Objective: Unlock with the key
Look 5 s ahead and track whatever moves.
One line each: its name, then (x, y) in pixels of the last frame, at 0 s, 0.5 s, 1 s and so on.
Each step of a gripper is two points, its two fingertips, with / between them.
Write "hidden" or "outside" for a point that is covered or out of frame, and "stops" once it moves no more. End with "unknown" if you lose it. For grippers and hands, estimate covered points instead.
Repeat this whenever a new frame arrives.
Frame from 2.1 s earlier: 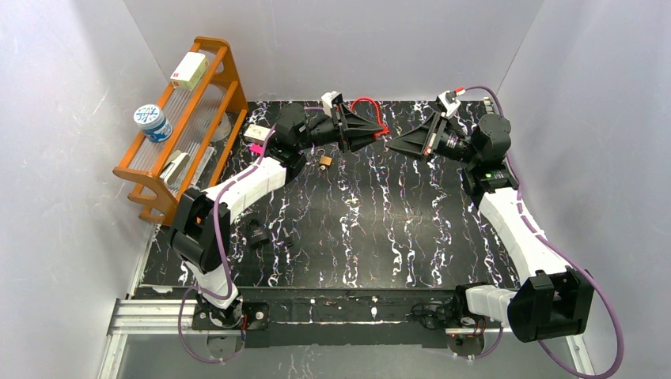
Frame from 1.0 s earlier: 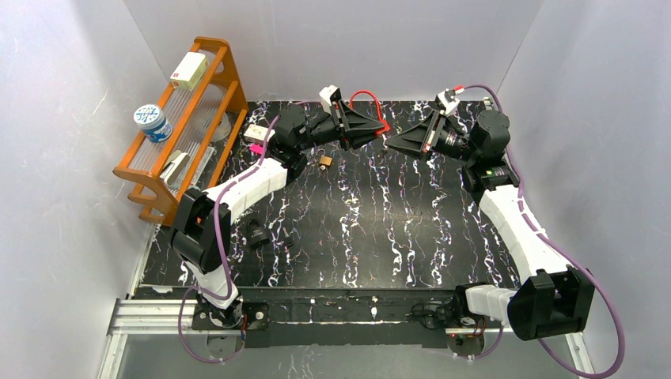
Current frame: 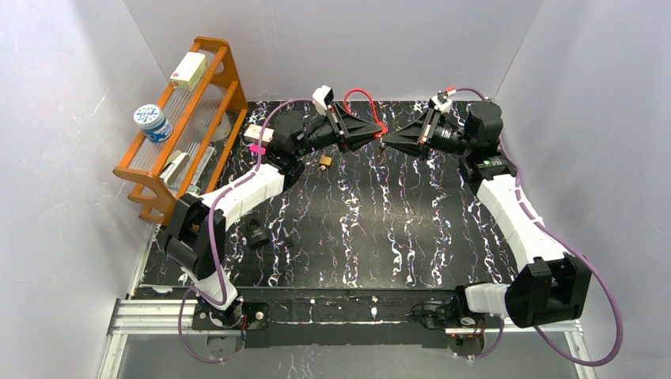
red cable lock: (367, 111) (367, 111) (366, 112) (364, 110) (352, 100) (348, 95) (346, 93) (344, 90) (342, 78) (343, 84) (345, 104)
small silver keys: (383, 142) (383, 142) (383, 142) (382, 140) (375, 128) (372, 123) (370, 121) (368, 119) (368, 108) (368, 113) (368, 132)
robot's left gripper: (382, 133)/(382, 131) (383, 133)/(383, 131) (381, 132)/(381, 130) (380, 132)/(380, 130) (373, 122)/(373, 120) (366, 114)/(366, 112) (366, 117)/(366, 115) (365, 113)/(365, 112) (365, 94)/(365, 94) (367, 98)/(366, 99) (363, 119)/(363, 120)
robot's right gripper: (383, 139)/(383, 139) (384, 139)/(384, 151) (388, 139)/(387, 143) (387, 139)/(387, 139) (380, 127)/(380, 127) (372, 118)/(372, 118) (370, 122)/(370, 122) (368, 120)/(368, 120) (370, 102)/(370, 102) (380, 102)/(369, 121) (387, 122)/(383, 141)

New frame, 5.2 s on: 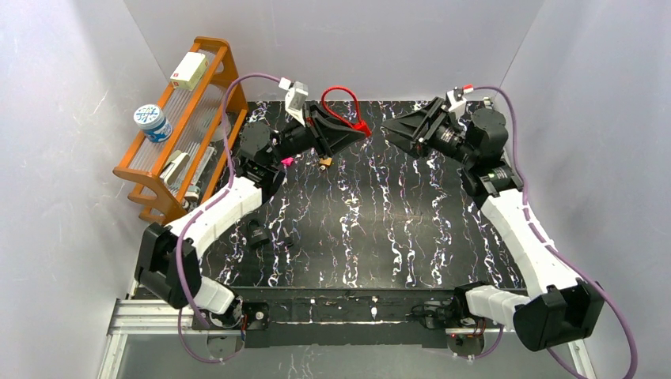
red cable lock: (346, 111) (352, 123) (354, 126) (358, 128) (356, 138) (356, 148) (356, 160) (357, 155) (358, 144) (352, 147) (352, 148)
small silver keys: (368, 138) (368, 151) (370, 156) (370, 161) (365, 177) (357, 186) (345, 194) (350, 190) (355, 179) (349, 178) (349, 178)
robot's left gripper: (362, 131)/(363, 133) (363, 144)/(364, 146) (365, 148)/(366, 150) (366, 150)/(367, 152) (363, 168)/(364, 170) (357, 174)/(358, 175) (344, 188)/(346, 190) (350, 191)/(352, 191) (359, 170)/(362, 169) (345, 170)/(354, 167) (316, 164)/(332, 161)
robot's right gripper: (384, 123)/(387, 136) (383, 130)/(391, 125) (359, 135)/(365, 129) (363, 130)/(363, 130) (366, 128)/(366, 127) (372, 128)/(372, 128) (390, 148)/(403, 143) (404, 137)/(428, 135) (404, 139)/(426, 140) (405, 141)/(428, 142) (399, 143)/(423, 146)

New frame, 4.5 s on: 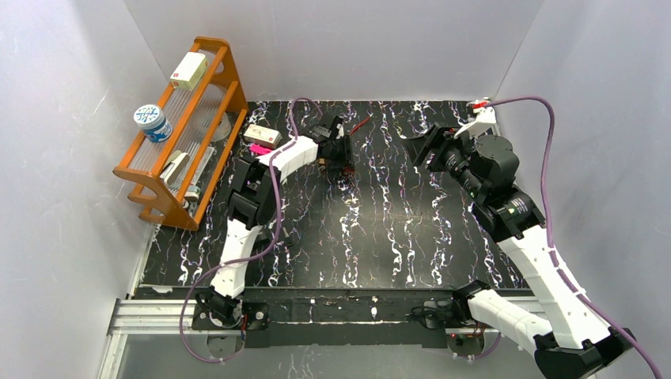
robot's left gripper: (345, 170)/(354, 167) (317, 164)/(332, 161) (251, 211)/(274, 203) (243, 235)/(265, 225) (215, 220)/(235, 202) (204, 217)/(224, 197) (206, 216)/(226, 196) (208, 214)/(228, 194) (208, 213)/(228, 193) (212, 211)/(233, 191) (214, 210)/(235, 191)
robot's right gripper: (405, 140)/(428, 142) (399, 143)/(423, 146) (385, 153)/(406, 157) (339, 201)/(358, 200) (291, 238)/(308, 229) (284, 239)/(300, 229) (285, 240)/(297, 230) (287, 236)/(299, 226) (285, 242)/(298, 229) (290, 246)/(302, 232) (291, 243)/(303, 231)

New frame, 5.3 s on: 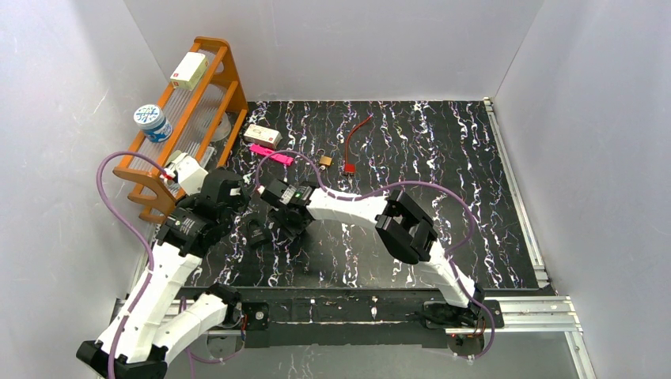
black-headed keys: (294, 241) (303, 241) hidden hidden hidden (305, 207) (328, 167) (328, 162) (330, 158) (332, 153) (337, 155)
robot's left gripper: (217, 208)/(238, 190) (219, 208)/(240, 188) (254, 214)/(273, 195) (293, 211)/(305, 199) (302, 204)/(304, 202) (305, 199)/(305, 199) (331, 151)/(331, 151) (334, 142)/(334, 142) (333, 142)/(333, 142) (328, 139)/(330, 138) (255, 190)/(274, 172)
robot's right gripper: (293, 236)/(303, 227) (297, 233)/(304, 228) (305, 223)/(312, 218) (307, 221)/(314, 216) (302, 220)/(309, 215) (306, 209)/(325, 199) (334, 157)/(342, 157) (339, 158)/(340, 156) (333, 159)/(333, 158) (333, 157)/(333, 157) (344, 158)/(344, 158)

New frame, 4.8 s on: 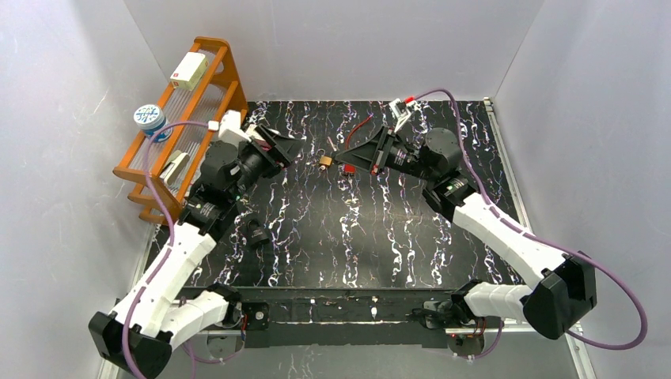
black padlock: (257, 233) (257, 233) (257, 233) (257, 233) (265, 222) (289, 188) (299, 175) (292, 180) (279, 194) (265, 208) (266, 213)
black-headed keys: (333, 151) (341, 161) (342, 162) (342, 164) (343, 165) (348, 166) (351, 169) (354, 174) (356, 179) (358, 185) (357, 190)
robot's left gripper: (291, 150)/(303, 140) (238, 228)/(262, 206) (248, 244)/(274, 230) (255, 241)/(272, 234) (259, 240)/(274, 234) (295, 191)/(307, 182) (311, 179)/(316, 163) (305, 198)/(307, 181) (267, 223)/(282, 216) (249, 224)/(266, 222) (252, 227)/(268, 225)
robot's right gripper: (338, 156)/(338, 156) (346, 165)/(346, 165) (346, 166)/(346, 166) (346, 167)/(346, 167) (346, 169)/(346, 169) (353, 167)/(353, 167) (356, 168)/(357, 168) (355, 176)/(355, 176) (358, 186)/(358, 186) stops

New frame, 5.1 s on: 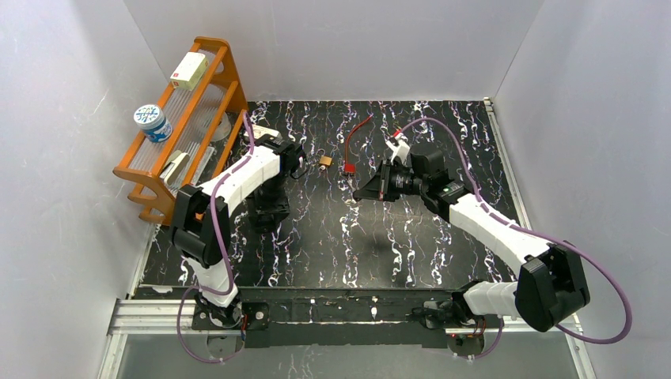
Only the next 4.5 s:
black padlock: (268, 215) (279, 218) (285, 216) (300, 207) (310, 204) stops
black-headed keys: (355, 194) (344, 205) (345, 209) (340, 207) (337, 211) (335, 219) stops
robot's left gripper: (257, 229)/(274, 226) (273, 230)/(290, 226) (280, 228)/(296, 223) (303, 221)/(316, 210) (312, 216)/(323, 203) (315, 216)/(326, 203) stops
robot's right gripper: (357, 194)/(357, 194) (348, 205)/(348, 205) (348, 210)/(348, 210) (339, 191)/(339, 192) (341, 213)/(341, 213) (338, 223)/(338, 224) (334, 219)/(334, 219) stops

